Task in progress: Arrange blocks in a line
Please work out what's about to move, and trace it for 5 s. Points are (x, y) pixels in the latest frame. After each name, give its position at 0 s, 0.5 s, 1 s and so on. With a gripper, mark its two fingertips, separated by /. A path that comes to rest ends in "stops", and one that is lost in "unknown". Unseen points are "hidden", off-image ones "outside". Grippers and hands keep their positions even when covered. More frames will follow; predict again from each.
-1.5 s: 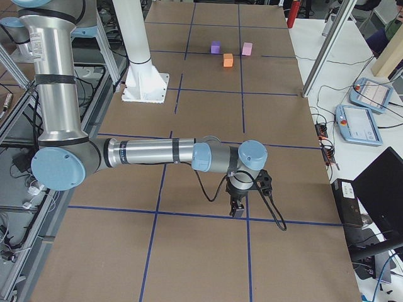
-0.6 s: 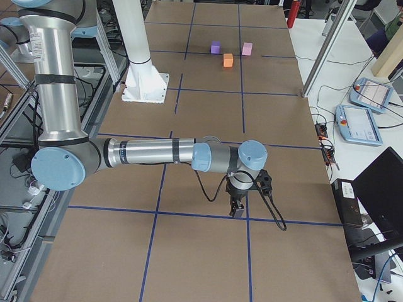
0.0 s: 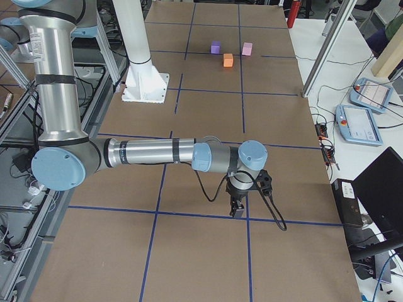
orange block: (228, 60) (228, 60) (228, 60) (228, 60) (228, 60) (228, 60) (228, 60) (228, 60) (228, 60) (231, 55) (237, 40)
left gripper: outside outside outside (227, 55)/(227, 50) (229, 57)/(229, 52) (231, 59)/(230, 54) (229, 61)/(229, 56) (228, 63)/(228, 58) (228, 63)/(228, 58) (230, 57)/(231, 53) (236, 43)/(237, 39)

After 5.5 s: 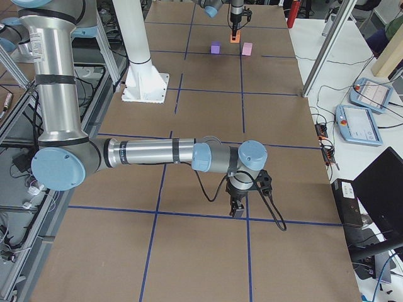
orange block: (235, 36) (234, 39) (233, 42) (233, 45) (232, 47) stops
left gripper: (234, 40)/(234, 35) (233, 42)/(233, 38) (232, 45)/(233, 40) (231, 47)/(232, 43) (231, 50)/(231, 45) (230, 51)/(231, 46) (230, 51)/(231, 46) (231, 41)/(232, 36) (233, 29)/(234, 24) (235, 17)/(235, 12) (235, 10)/(235, 6)

